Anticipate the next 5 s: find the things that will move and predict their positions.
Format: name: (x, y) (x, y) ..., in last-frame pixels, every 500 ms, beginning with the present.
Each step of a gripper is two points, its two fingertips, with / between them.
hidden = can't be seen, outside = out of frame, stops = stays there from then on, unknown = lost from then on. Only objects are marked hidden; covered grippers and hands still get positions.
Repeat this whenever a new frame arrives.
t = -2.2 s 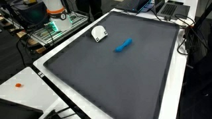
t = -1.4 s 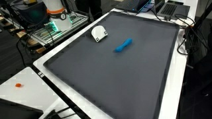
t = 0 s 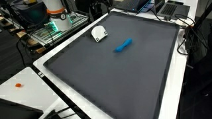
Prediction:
white dough scraper: (99, 33) (99, 33) (99, 33) (99, 33) (99, 33) (103, 29) (108, 22) (114, 14) (117, 12) (120, 12) (124, 12)
gripper: (97, 13)/(108, 13) (93, 20)/(103, 23) (93, 24)/(103, 28) (94, 27)/(104, 30) (97, 30)/(102, 32) (101, 31)/(102, 31) (104, 27)/(105, 27) (113, 14)/(114, 14) (119, 10)/(119, 10) (121, 11)/(121, 11) (123, 11)/(123, 10)

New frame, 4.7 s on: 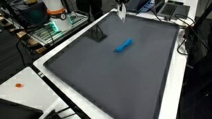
white dough scraper: (122, 12) (125, 14) (129, 23) (132, 31) (133, 34) (133, 36) (133, 38) (132, 38) (131, 38) (128, 37) (129, 35)
gripper: (121, 11)/(121, 11) (125, 13)/(125, 13) (128, 22)/(128, 22) (131, 30)/(132, 30) (133, 34)/(133, 34) (132, 35)/(133, 35) (131, 37)/(132, 37) (131, 38)/(131, 38) (130, 37)/(130, 37) (127, 36)/(127, 35) (127, 33)/(128, 33)

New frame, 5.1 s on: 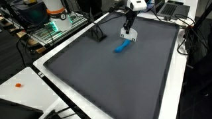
white dough scraper: (129, 34) (131, 33) (130, 34) (129, 37) (128, 38) (127, 39) (127, 40) (127, 39) (127, 37) (129, 35) (128, 38)
gripper: (127, 33)/(128, 33) (129, 32)/(129, 32) (129, 33)/(129, 32) (127, 36)/(127, 36) (126, 37)/(126, 37) (125, 39)/(125, 38) (125, 39)/(125, 38) (125, 37)/(126, 37) (126, 36)/(126, 35) (128, 34)/(128, 34) (126, 37)/(126, 36)

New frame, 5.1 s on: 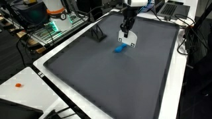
white dough scraper: (128, 38) (125, 41) (125, 42) (125, 43) (125, 42) (125, 42) (125, 42) (125, 42) (123, 43) (121, 45) (120, 45)
gripper: (126, 37)/(126, 37) (124, 40)/(124, 40) (123, 41)/(123, 41) (123, 41)/(123, 41) (123, 41)/(123, 41) (124, 39)/(125, 39) (126, 38)/(126, 37) (123, 40)/(123, 40) (120, 42)/(121, 42) (119, 43)/(119, 43) (118, 44)/(118, 44)

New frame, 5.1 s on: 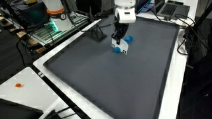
white dough scraper: (120, 46) (119, 45) (116, 43) (112, 34) (108, 27) (104, 23) (100, 24) (100, 28) (101, 31) stops
gripper: (118, 44)/(118, 44) (117, 43)/(117, 43) (114, 41)/(114, 41) (110, 34)/(111, 33) (108, 23)/(108, 23) (103, 20)/(104, 20) (101, 23)/(102, 23) (101, 26)/(102, 26) (103, 29)/(103, 29) stops

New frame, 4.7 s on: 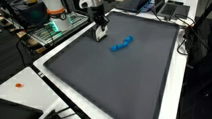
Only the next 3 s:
gripper: (103, 30)/(103, 31) (103, 31)/(104, 31) (103, 31)/(104, 31) (101, 31)/(103, 32) (92, 27)/(100, 31) (90, 19)/(102, 22) (94, 12)/(109, 11)

